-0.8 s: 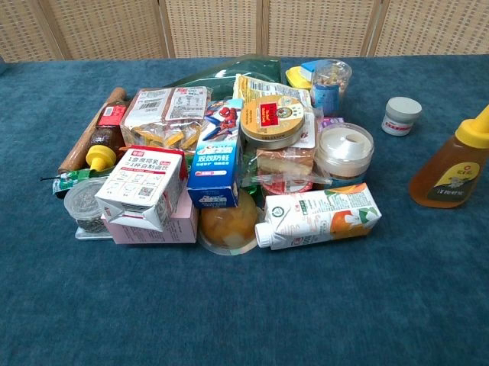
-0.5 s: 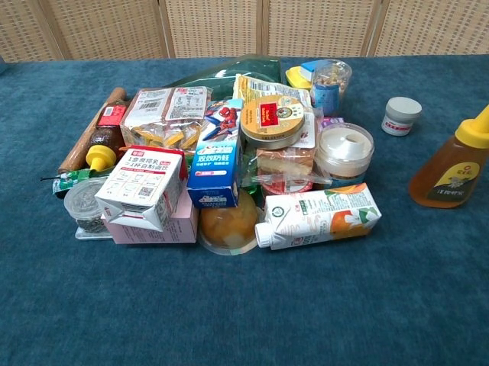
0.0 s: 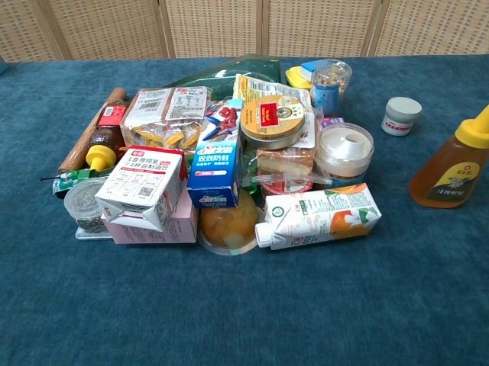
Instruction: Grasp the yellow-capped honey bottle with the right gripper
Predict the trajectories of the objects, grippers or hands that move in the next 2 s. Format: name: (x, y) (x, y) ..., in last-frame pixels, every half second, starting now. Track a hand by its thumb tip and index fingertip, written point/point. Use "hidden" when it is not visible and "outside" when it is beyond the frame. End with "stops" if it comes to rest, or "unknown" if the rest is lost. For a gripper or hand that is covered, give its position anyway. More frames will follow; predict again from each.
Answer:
yellow-capped honey bottle: (454, 165) (454, 165) (454, 165) (464, 173) (486, 154)
right robot hand: outside (487, 136)/(461, 69) (476, 183)/(436, 112) (440, 171)/(427, 147) (469, 127)/(478, 111)

